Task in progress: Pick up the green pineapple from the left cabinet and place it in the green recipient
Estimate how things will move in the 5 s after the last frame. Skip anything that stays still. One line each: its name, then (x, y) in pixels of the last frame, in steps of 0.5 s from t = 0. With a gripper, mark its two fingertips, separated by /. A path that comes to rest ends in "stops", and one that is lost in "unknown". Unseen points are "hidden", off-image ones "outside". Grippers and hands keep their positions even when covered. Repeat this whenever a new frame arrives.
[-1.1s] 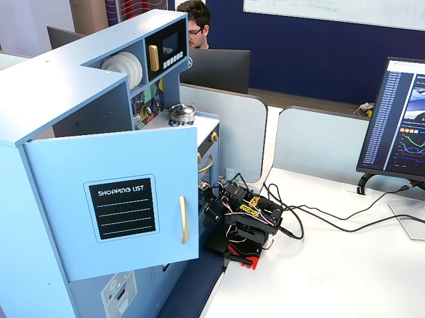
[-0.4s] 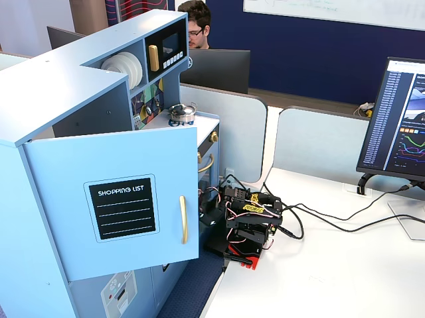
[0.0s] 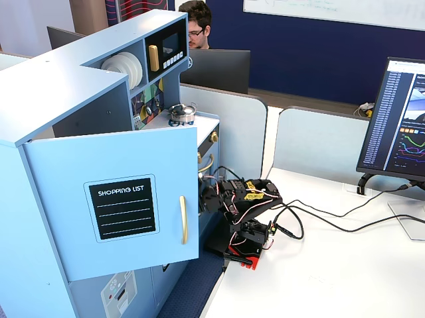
black robot gripper: (168, 211)/(170, 203) (150, 209)/(153, 195) (129, 213)/(131, 197) (120, 213)/(122, 198) (124, 207)/(126, 198) (150, 189)/(152, 180) (167, 153)/(171, 144) (150, 140)/(154, 133) (133, 128)/(137, 121) (135, 133)/(141, 122) (159, 152)/(165, 141)

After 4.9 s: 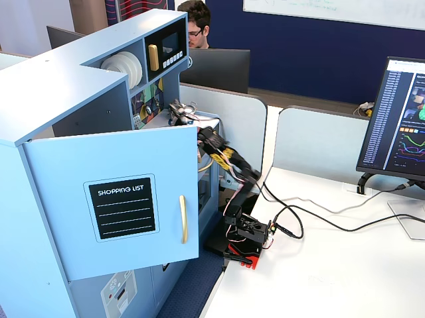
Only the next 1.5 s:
black robot gripper: (155, 142)/(161, 131) (175, 191)/(180, 181) (180, 203)/(183, 196) (184, 215)/(186, 211)

